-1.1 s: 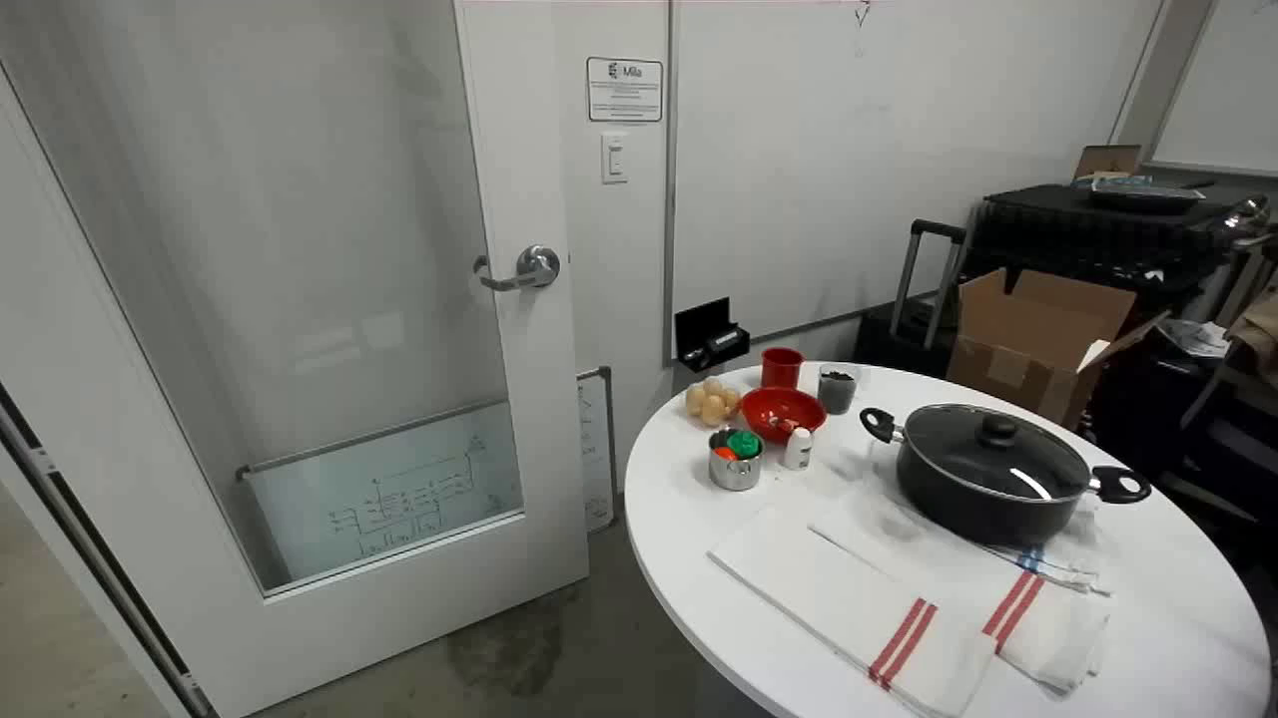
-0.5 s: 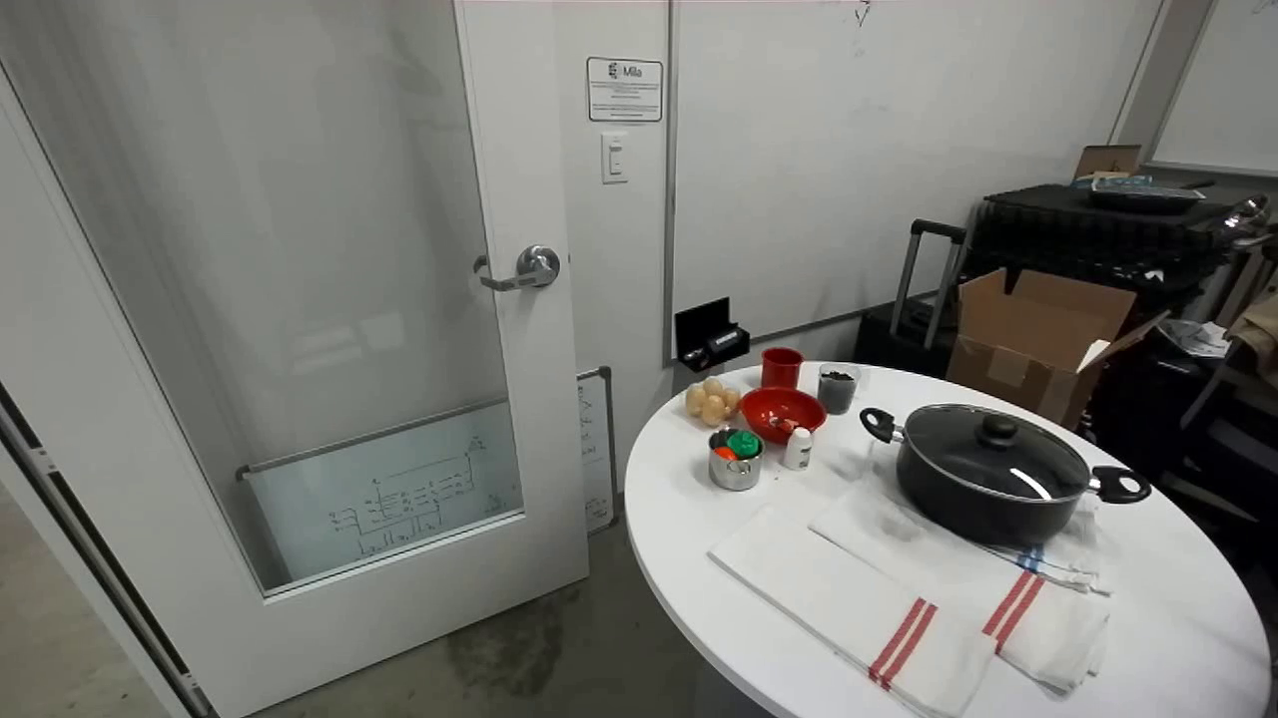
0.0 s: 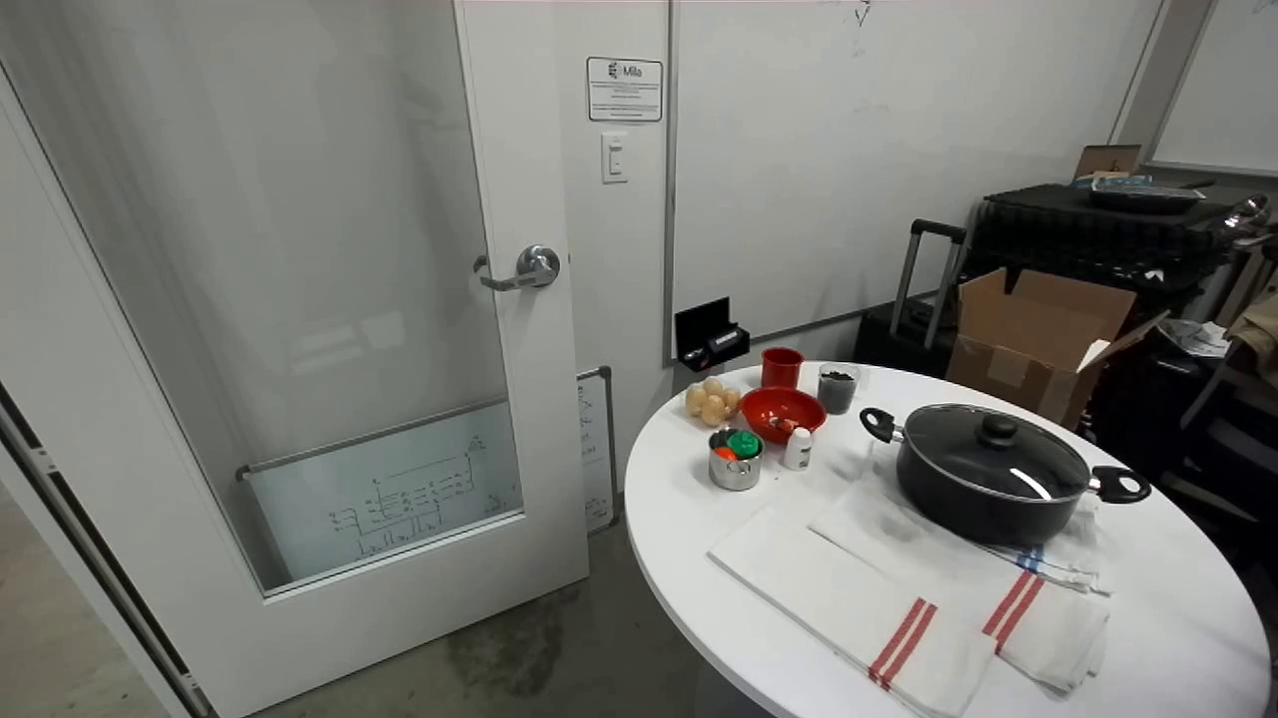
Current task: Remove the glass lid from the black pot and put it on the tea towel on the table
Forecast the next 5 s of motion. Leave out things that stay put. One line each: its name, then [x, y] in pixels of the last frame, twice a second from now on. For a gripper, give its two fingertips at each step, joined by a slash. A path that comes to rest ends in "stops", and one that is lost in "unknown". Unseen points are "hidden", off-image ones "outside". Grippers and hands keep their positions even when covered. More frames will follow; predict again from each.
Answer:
glass lid with black knob: [996, 451] [996, 451] [996, 451] [996, 451] [996, 451] [996, 451] [996, 451] [996, 451] [996, 451] [1002, 441] [1012, 420]
gripper: outside [1276, 218]/[1267, 229] [1160, 290]/[1144, 306] [1089, 340]/[1069, 358] [1052, 386]/[1033, 406] [1031, 407]/[1013, 427] [1022, 414]/[1006, 434] [1013, 420]/[1000, 438] [1007, 427]/[999, 438] [1009, 420]/[1001, 431] [1021, 392]/[1015, 403]

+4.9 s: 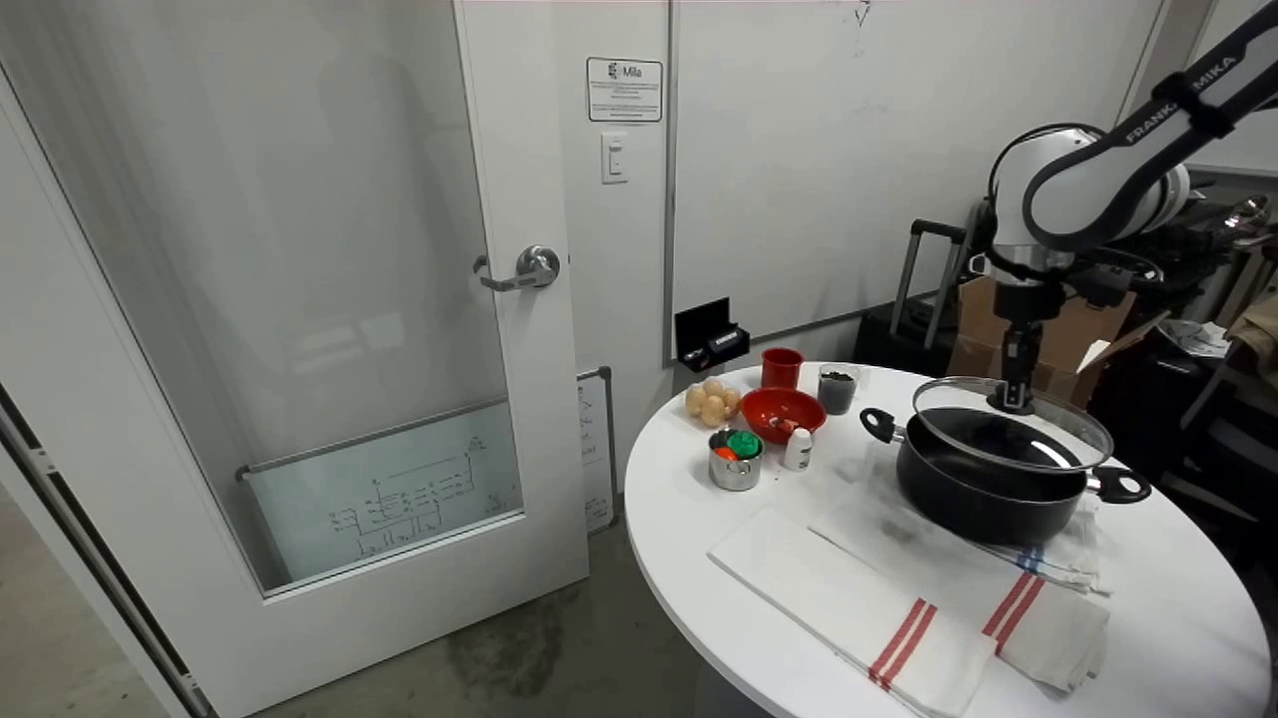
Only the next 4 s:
glass lid with black knob: [1012, 423] [991, 425] [950, 450] [911, 486] [879, 512] [863, 529] [853, 543] [856, 551] [861, 554]
gripper: [1021, 396]/[1014, 406] [1003, 383]/[1001, 395] [952, 407]/[955, 423] [908, 450]/[913, 468] [875, 475]/[879, 494] [866, 501]/[870, 521] [852, 512]/[856, 533] [857, 516]/[863, 539] [862, 512]/[871, 542]

